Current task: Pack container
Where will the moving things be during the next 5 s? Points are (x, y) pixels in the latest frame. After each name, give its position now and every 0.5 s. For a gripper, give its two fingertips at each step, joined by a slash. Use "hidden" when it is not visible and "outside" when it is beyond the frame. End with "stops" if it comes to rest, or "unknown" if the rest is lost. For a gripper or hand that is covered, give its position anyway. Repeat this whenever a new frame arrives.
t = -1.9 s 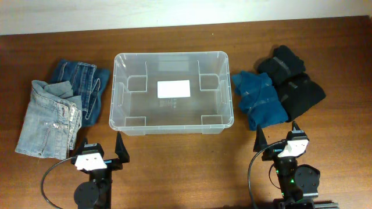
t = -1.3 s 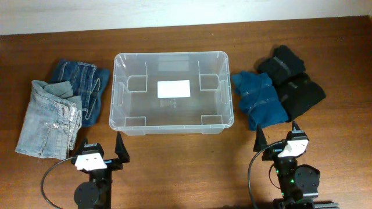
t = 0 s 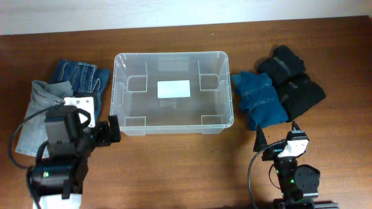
light blue folded jeans: (50, 120) (50, 120) (50, 120) (50, 120) (50, 120) (49, 120) (49, 119) (48, 117) (62, 86) (112, 50) (143, 70)
left gripper: (76, 116)/(113, 116) (76, 120)/(112, 118) (63, 127)/(98, 118) (60, 126)/(92, 117) (60, 123)/(88, 117) (60, 120)/(84, 116) (61, 116)/(80, 114) (62, 110)/(76, 108) (64, 87)/(74, 85) (105, 63)/(115, 63) (134, 79)/(144, 79)

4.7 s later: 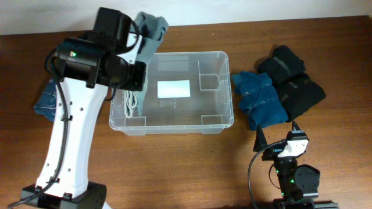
light blue folded jeans: (141, 64) (144, 74) (147, 85) (145, 88) (145, 94) (151, 101) (160, 103) stops
left gripper: (131, 75)/(141, 77) (137, 81)/(146, 81) (142, 86)/(151, 86) (141, 88)/(150, 88) (139, 91)/(151, 90) (137, 89)/(159, 86) (136, 79)/(165, 75) (83, 79)/(111, 72) (50, 81)/(75, 70) (46, 88)/(64, 74) (43, 94)/(55, 82)

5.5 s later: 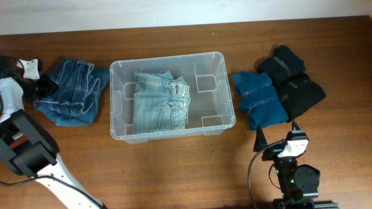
dark blue folded jeans: (73, 93) (74, 88) (69, 53) (121, 49) (139, 66) (156, 83) (160, 92) (156, 94) (152, 97) stops
left gripper: (46, 96)/(57, 87) (48, 86)/(55, 80) (43, 47)/(49, 40) (97, 36)/(104, 29) (125, 49)/(132, 45) (152, 63)/(160, 61) (156, 67)/(167, 66) (144, 65)/(161, 63) (133, 63)/(155, 61) (135, 74)/(156, 71) (135, 85)/(153, 82)

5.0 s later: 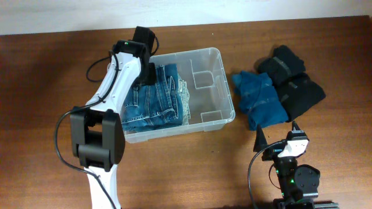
teal blue garment bundle: (259, 100) (259, 100) (259, 100) (259, 100) (259, 100) (259, 100) (256, 98) (234, 82) (213, 65) (205, 81) (203, 95)
left gripper: (135, 85)/(153, 83) (131, 76)/(153, 73) (92, 50)/(116, 45) (71, 50)/(96, 45) stops
right gripper: (259, 126)/(294, 121) (259, 126)/(294, 121) (259, 126)/(294, 121) (256, 124)/(292, 117) (263, 97)/(296, 93) (251, 94)/(276, 89) (253, 95)/(265, 93) (232, 80)/(244, 78) (211, 64)/(223, 62) (202, 81)/(214, 79) (198, 74)/(225, 77)

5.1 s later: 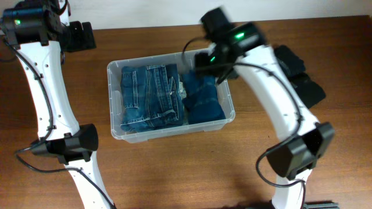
large black garment bundle: (297, 97) (297, 97) (297, 97) (296, 96) (295, 93) (276, 75) (235, 68) (201, 89) stops
right gripper: (196, 69)/(229, 73) (283, 63)/(308, 78) (300, 77)/(319, 96) (292, 81)/(308, 95) (294, 83)/(304, 92) (278, 69)/(285, 76) (237, 65)/(245, 71) (201, 87)/(210, 92) (193, 71)/(217, 80) (196, 87)/(214, 93) (219, 74)/(239, 81)

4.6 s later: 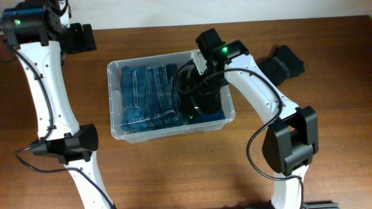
small black garment bundle: (281, 66) (281, 66) (281, 66) (281, 66) (281, 66) (279, 68) (277, 71) (264, 59) (243, 38) (213, 60) (183, 83)
right gripper: (196, 91)/(213, 95) (225, 70)/(245, 77) (254, 50)/(277, 59) (289, 44)/(310, 62) (285, 55)/(302, 71) (283, 60)/(296, 72) (281, 65)/(290, 74) (269, 56)/(275, 63) (250, 36)/(256, 44) (219, 58)/(226, 66) (188, 81)/(196, 88)

